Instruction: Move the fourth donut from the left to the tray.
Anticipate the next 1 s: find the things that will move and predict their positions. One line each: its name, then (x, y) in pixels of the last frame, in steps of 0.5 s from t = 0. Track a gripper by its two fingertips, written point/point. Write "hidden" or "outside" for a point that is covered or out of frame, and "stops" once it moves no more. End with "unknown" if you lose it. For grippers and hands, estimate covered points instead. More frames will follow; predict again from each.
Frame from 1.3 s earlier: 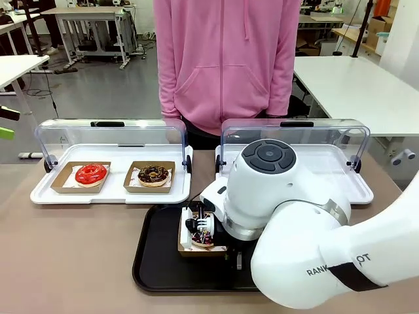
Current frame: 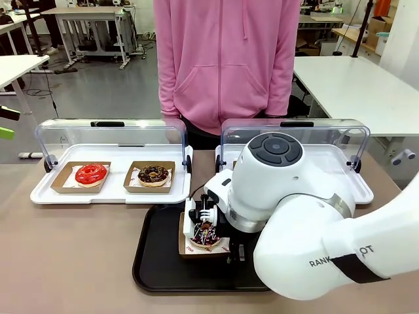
robot's right gripper: (228, 237)/(229, 262) (229, 220)/(228, 257) (229, 221)/(228, 258)

